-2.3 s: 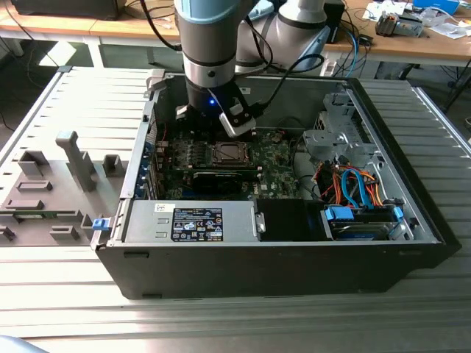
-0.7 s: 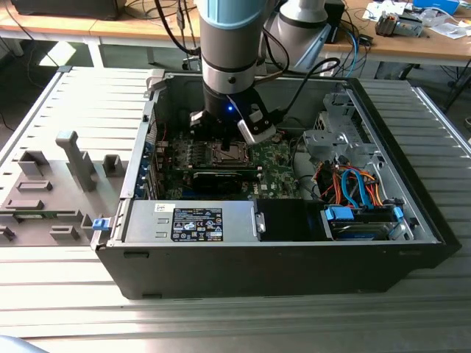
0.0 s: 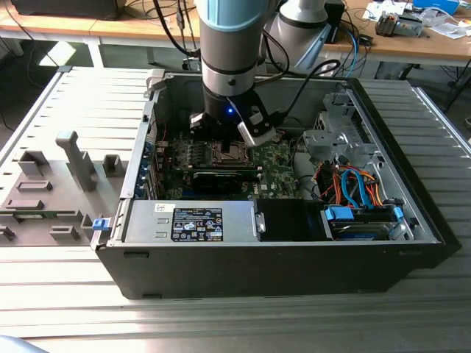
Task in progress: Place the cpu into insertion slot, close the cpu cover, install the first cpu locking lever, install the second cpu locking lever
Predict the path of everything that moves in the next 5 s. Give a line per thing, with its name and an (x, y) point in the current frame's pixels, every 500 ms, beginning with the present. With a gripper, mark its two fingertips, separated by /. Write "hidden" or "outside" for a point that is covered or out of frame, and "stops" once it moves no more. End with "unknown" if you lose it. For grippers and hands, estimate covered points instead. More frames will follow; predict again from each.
gripper: (227, 150)/(226, 150) (225, 154)/(225, 154) (223, 155)/(223, 155) (220, 158)/(220, 158) (214, 161)/(214, 161) (213, 162)/(213, 162) stops

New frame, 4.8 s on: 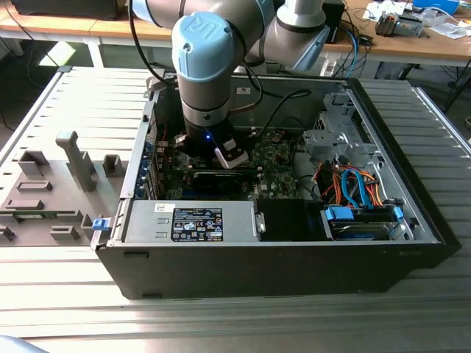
metal CPU socket cover: hidden hidden hidden hidden (218, 148) (220, 148) (224, 149) (227, 150) stops
gripper: (210, 162)/(210, 162) (210, 164)/(210, 164) (210, 163)/(210, 163) (212, 161)/(212, 161) (217, 158)/(216, 158) (220, 156)/(219, 156) (225, 154)/(225, 154) (233, 151)/(233, 151) (238, 149)/(238, 149) stops

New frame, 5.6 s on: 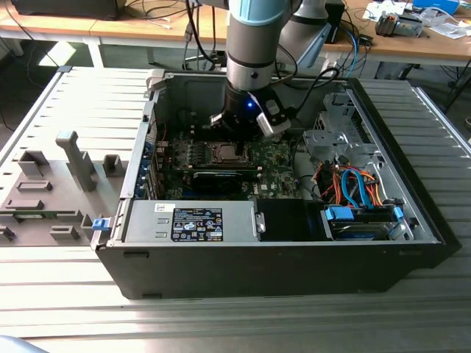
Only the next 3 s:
gripper: (240, 154)/(240, 154) (240, 161)/(240, 161) (240, 159)/(240, 159) (240, 155)/(239, 155) (235, 149)/(235, 149) (235, 147)/(235, 147) (235, 143)/(235, 143)

